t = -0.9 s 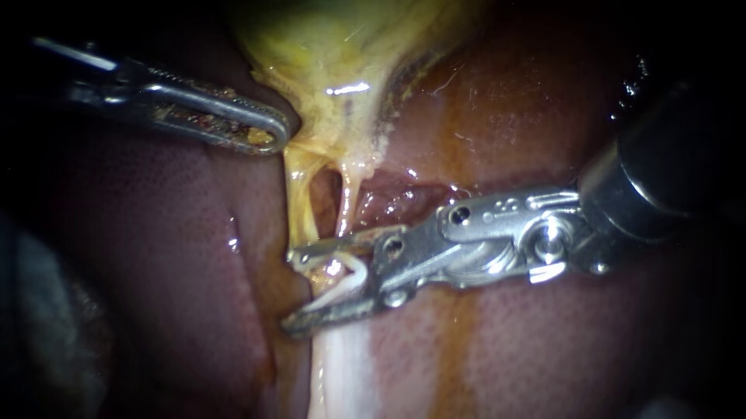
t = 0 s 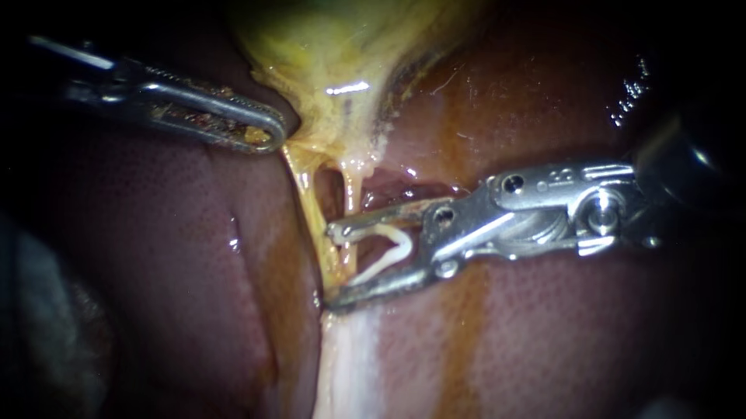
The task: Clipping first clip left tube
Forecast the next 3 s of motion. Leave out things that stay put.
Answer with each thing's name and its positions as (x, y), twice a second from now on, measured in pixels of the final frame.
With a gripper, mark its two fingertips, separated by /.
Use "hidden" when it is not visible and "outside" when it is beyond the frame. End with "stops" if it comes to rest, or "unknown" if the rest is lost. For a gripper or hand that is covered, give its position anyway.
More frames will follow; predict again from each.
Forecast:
white surgical clip: (375, 255) (373, 261) (352, 267) (337, 279) (323, 292) (310, 299) (307, 286)
yellow duct: (316, 223) (317, 226) (316, 226) (311, 227) (306, 229) stops
right gripper: (328, 230)/(323, 301) (335, 236)/(325, 305) (309, 244)/(303, 310) (291, 261)/(286, 322) (273, 278)/(270, 335) (258, 290)/(255, 337) (253, 286)/(251, 303)

